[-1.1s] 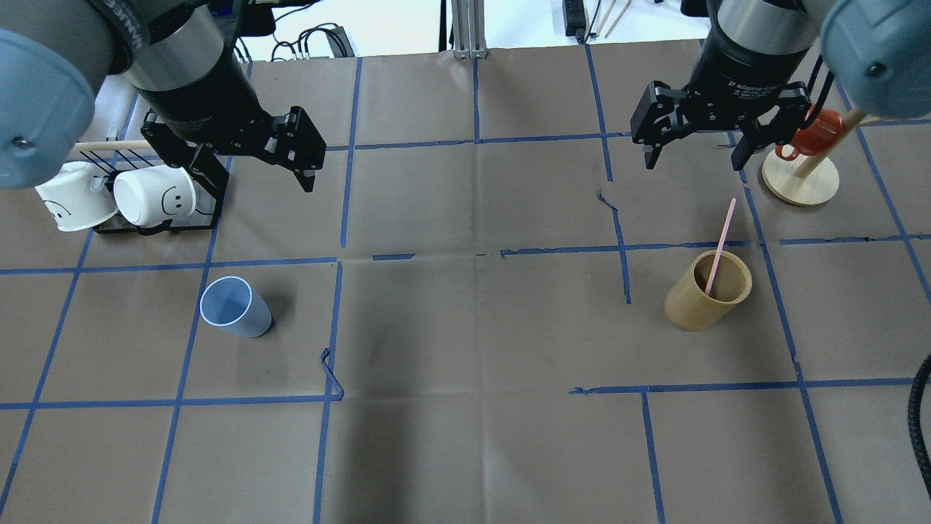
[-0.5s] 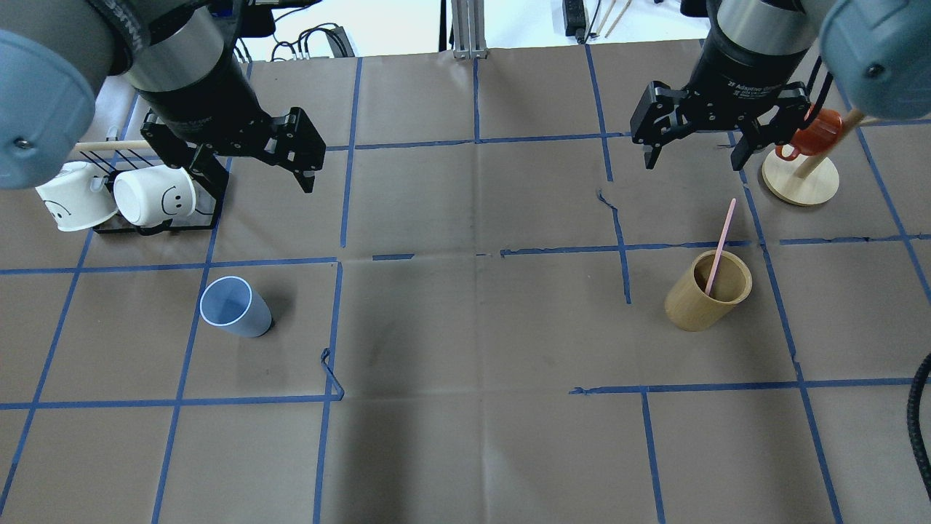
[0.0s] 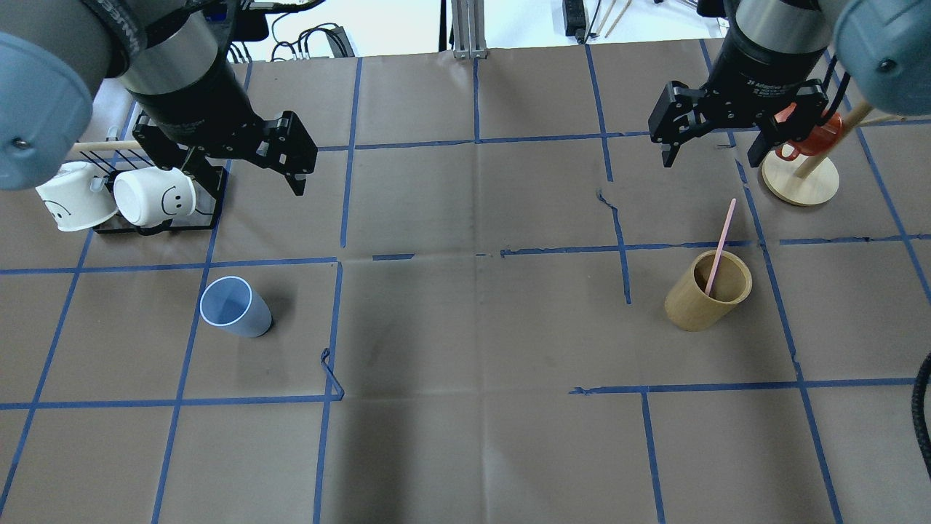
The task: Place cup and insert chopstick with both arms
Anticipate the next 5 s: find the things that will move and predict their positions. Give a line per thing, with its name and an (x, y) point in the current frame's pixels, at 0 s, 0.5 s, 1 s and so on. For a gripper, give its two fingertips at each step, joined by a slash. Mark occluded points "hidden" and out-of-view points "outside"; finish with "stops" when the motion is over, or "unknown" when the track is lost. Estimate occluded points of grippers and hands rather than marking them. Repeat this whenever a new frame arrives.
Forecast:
light blue cup: (236, 307) (236, 307) (236, 307) (236, 308) (237, 316) (261, 288) (371, 250) (463, 243) (485, 244) stops
pink chopstick: (719, 253) (719, 253) (719, 253) (719, 253) (719, 253) (719, 253) (722, 251) (735, 231) (746, 207) (719, 192) (671, 178)
robot's left gripper: (219, 188)/(299, 189) (209, 214)/(277, 220) (220, 278)/(276, 286) (232, 314)/(275, 320) (253, 315)/(257, 315) (280, 284)/(283, 284) (407, 230)/(410, 230) (494, 226)/(497, 226) (488, 237)/(508, 232) (433, 207)/(491, 193) (302, 178)/(375, 163)
robot's right gripper: (670, 161)/(749, 161) (727, 153)/(807, 156) (716, 167)/(788, 169) (698, 196)/(764, 198) (699, 211)/(763, 214) (710, 219)/(744, 220) (725, 216)/(730, 216) (743, 177)/(748, 177) (768, 131)/(774, 131) (724, 108)/(730, 108) (690, 105)/(696, 105)

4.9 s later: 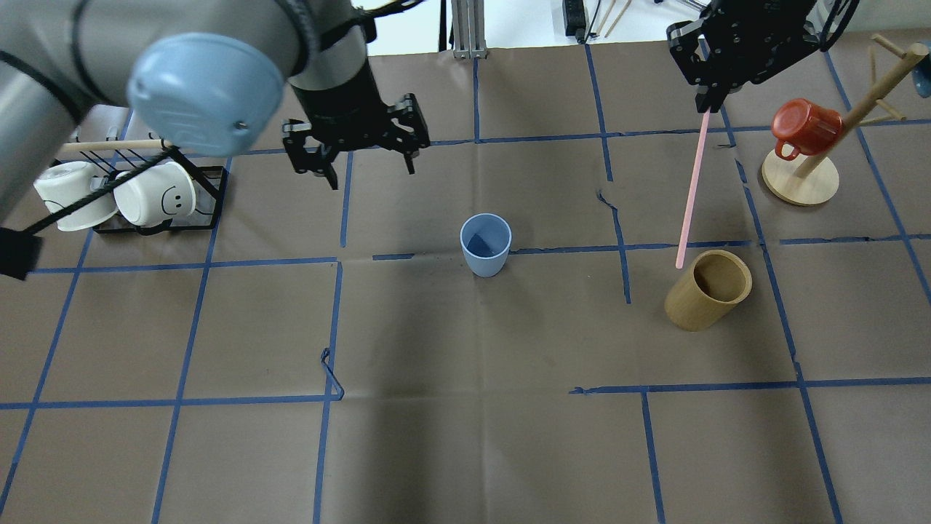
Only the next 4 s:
pink chopstick: (694, 186) (613, 157) (512, 139) (493, 163) (488, 192) (484, 208) stops
robot's left gripper: (339, 183)/(408, 169) (254, 171)/(331, 156) (243, 170)/(320, 159) (232, 168)/(309, 164) (229, 172)/(307, 168) stops
robot's right gripper: (701, 107)/(707, 107) (626, 82)/(632, 82) (513, 66)/(518, 67) (492, 98)/(497, 99) (493, 127)/(498, 128) (480, 133)/(517, 136) (511, 93)/(578, 97) (604, 105)/(679, 108) (641, 131)/(717, 137)

